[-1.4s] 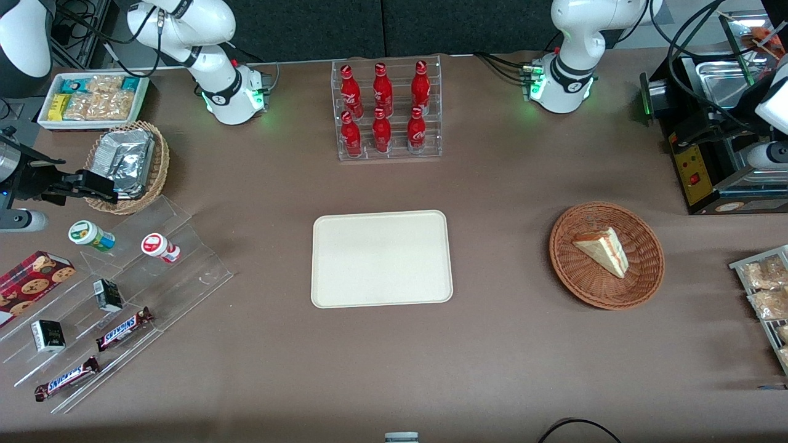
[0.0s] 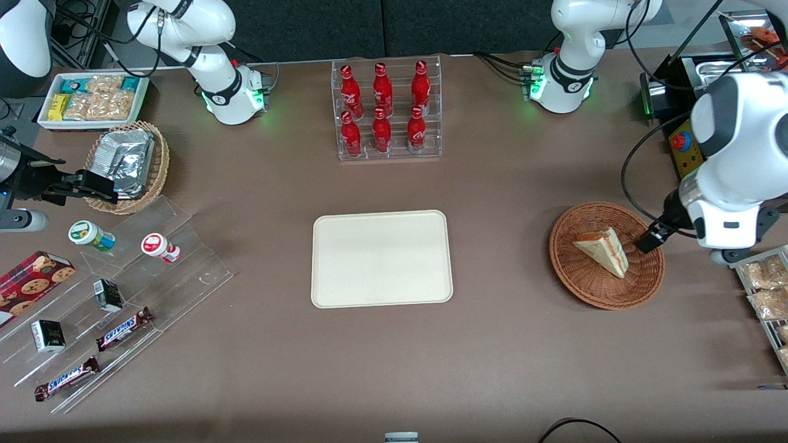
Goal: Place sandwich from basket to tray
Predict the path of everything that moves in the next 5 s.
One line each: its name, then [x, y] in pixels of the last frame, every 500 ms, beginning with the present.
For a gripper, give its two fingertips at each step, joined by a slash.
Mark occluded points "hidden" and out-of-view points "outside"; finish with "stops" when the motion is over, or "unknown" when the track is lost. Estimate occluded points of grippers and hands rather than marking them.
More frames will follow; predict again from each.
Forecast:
triangular sandwich: [605, 251] [605, 251] [605, 251] [605, 251] [605, 251] [605, 251] [605, 251] [613, 251] [576, 245] [526, 244] [470, 253]
gripper: [638, 245]/[665, 217] [614, 257]/[631, 227] [602, 254]/[615, 226] [595, 249]/[609, 222] [599, 251]/[611, 224] [595, 252]/[608, 226] [598, 247]/[604, 235] [608, 243]/[610, 238] [588, 230]/[593, 225] [519, 225]/[525, 221] [459, 235]/[466, 233]

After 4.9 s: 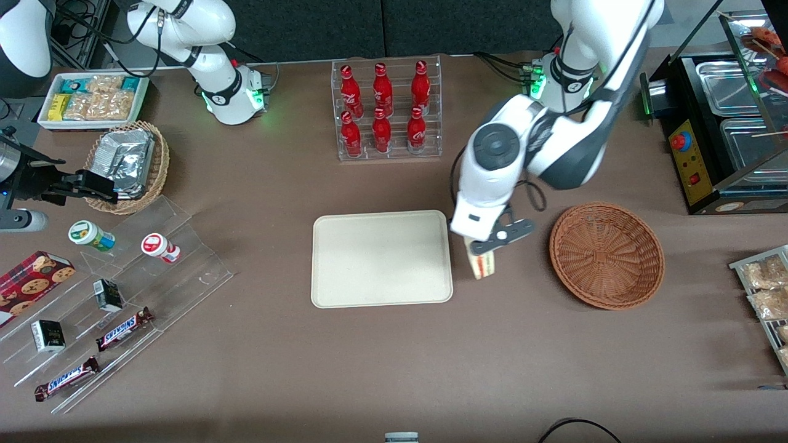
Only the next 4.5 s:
triangular sandwich: [480, 252] [443, 257] [415, 260] [410, 262] stops
gripper: [472, 231]/[478, 228] [429, 235]/[436, 234] [408, 240]/[414, 239] [407, 247]/[413, 245] [397, 248]/[414, 245] [398, 244]/[433, 236] [450, 244]/[488, 228] [524, 215]/[568, 198] [617, 162]/[667, 150] [663, 133]/[716, 126]

